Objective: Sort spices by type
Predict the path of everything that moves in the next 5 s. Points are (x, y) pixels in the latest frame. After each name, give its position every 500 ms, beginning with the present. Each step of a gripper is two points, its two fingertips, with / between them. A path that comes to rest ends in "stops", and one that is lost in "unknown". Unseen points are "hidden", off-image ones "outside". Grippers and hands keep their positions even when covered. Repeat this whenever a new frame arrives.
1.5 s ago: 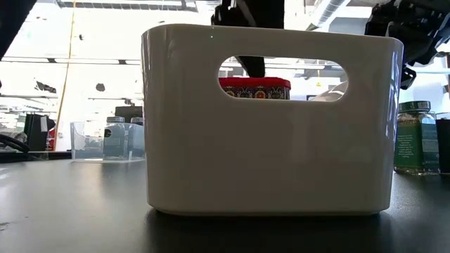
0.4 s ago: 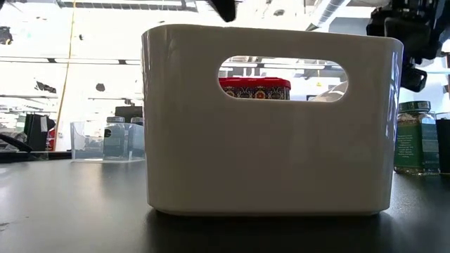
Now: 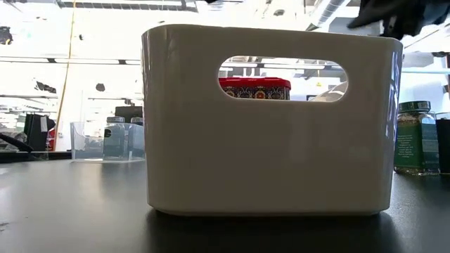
robot's left gripper: outside (183, 23)/outside (110, 36)/(80, 1) (61, 32)/outside (59, 26)/outside (58, 29)/outside (59, 36)/outside (63, 39)/(30, 2) (65, 39)/(34, 3) stops
robot's right gripper: (344, 34)/(341, 65) outside/(317, 22) (315, 38)/(329, 54) (356, 54)/(380, 59) (403, 63)/(435, 68) (389, 93)/(414, 97) (389, 102)/(414, 105) (388, 102)/(414, 105) (379, 99)/(413, 106) (382, 117)/(419, 122) (389, 137)/(423, 141)

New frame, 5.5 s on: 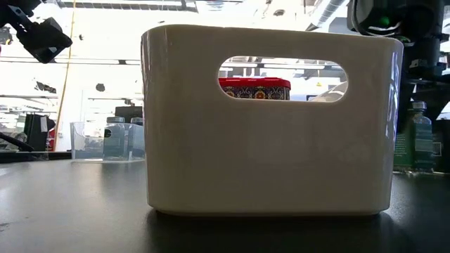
glass spice jar with green label: (411, 138) (337, 99) (237, 38) hidden hidden hidden hidden hidden hidden hidden hidden
robot's left gripper: (66, 39)/(35, 4) (66, 39)/(35, 4) (70, 25)/outside (70, 24)/outside (64, 47)/(33, 18) (64, 48)/(33, 20) (68, 51)/(44, 22) (105, 62)/(98, 40) (152, 60)/(159, 42) (183, 74)/(202, 63) (198, 87)/(216, 79)
robot's right gripper: (386, 141)/(414, 144) (349, 101)/(372, 108) (247, 5)/(262, 24) (149, 42)/(169, 61) (172, 118)/(198, 128) (165, 108)/(196, 121) (210, 48)/(234, 60) (268, 69)/(287, 73) (325, 78)/(338, 95) (336, 55)/(338, 80) (342, 63)/(344, 86)

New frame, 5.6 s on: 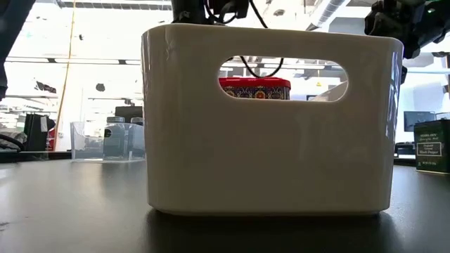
glass spice jar with green label: hidden hidden hidden hidden hidden hidden (126, 81) (104, 118) (100, 134) (103, 136) (104, 137)
robot's left gripper: (190, 106)/(206, 99) (177, 114)/(193, 109) (175, 126)/(190, 124) (171, 127)/(183, 126) (163, 106)/(170, 103) (129, 65)/(128, 61) (121, 81)/(116, 77) (103, 114)/(96, 112) (99, 130)/(90, 129) (105, 131)/(97, 131) (106, 131)/(98, 132)
robot's right gripper: (344, 65)/(346, 88) (344, 65)/(346, 88) (344, 66)/(346, 89) (345, 66)/(346, 89) (344, 66)/(346, 89) (339, 69)/(344, 91) (335, 74)/(342, 94) stops

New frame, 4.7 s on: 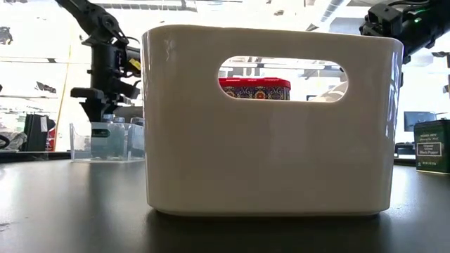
robot's left gripper: (105, 131)/(98, 132) (108, 131)/(101, 132) (104, 131)/(96, 132) (103, 131)/(95, 132) (104, 131)/(94, 132) (105, 131)/(94, 132) (106, 131)/(92, 132) (103, 131)/(89, 131) (106, 115)/(94, 118) (99, 95)/(97, 98) (103, 87)/(106, 86)

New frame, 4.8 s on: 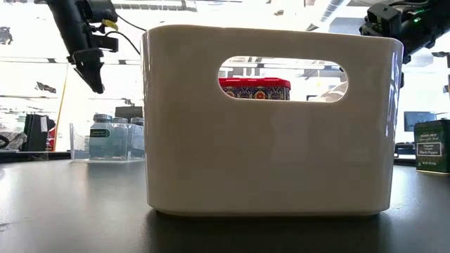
green black pepper tin: (437, 146) (437, 146) (437, 146) (437, 146) (437, 146) (437, 146) (437, 146) (438, 146) hidden (276, 42) (237, 64)
robot's left gripper: (98, 92)/(100, 93) (122, 79)/(123, 71) (113, 56)/(113, 47) (107, 64)/(106, 55) stops
robot's right gripper: (335, 74)/(342, 95) (321, 68)/(329, 89) (292, 46)/(303, 62) (325, 68)/(346, 75) (385, 94)/(421, 94) (406, 124)/(448, 122) (418, 145)/outside (423, 145)/(444, 144) (355, 94)/(369, 98) (275, 31)/(281, 38) (235, 65)/(239, 68)

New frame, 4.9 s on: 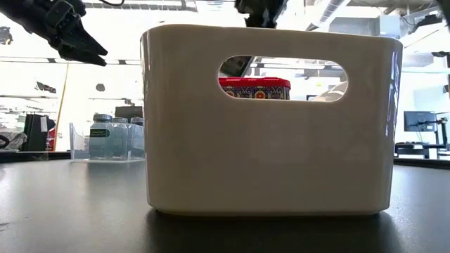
robot's right gripper: (239, 56)/(243, 60) (234, 97)/(235, 98) (235, 127)/(235, 127) (233, 139)/(234, 138) (233, 140)/(234, 138) (233, 140)/(233, 138) (232, 140)/(233, 139) (233, 141)/(234, 139) (233, 138)/(235, 136) (243, 107)/(249, 108) (268, 99)/(279, 103)

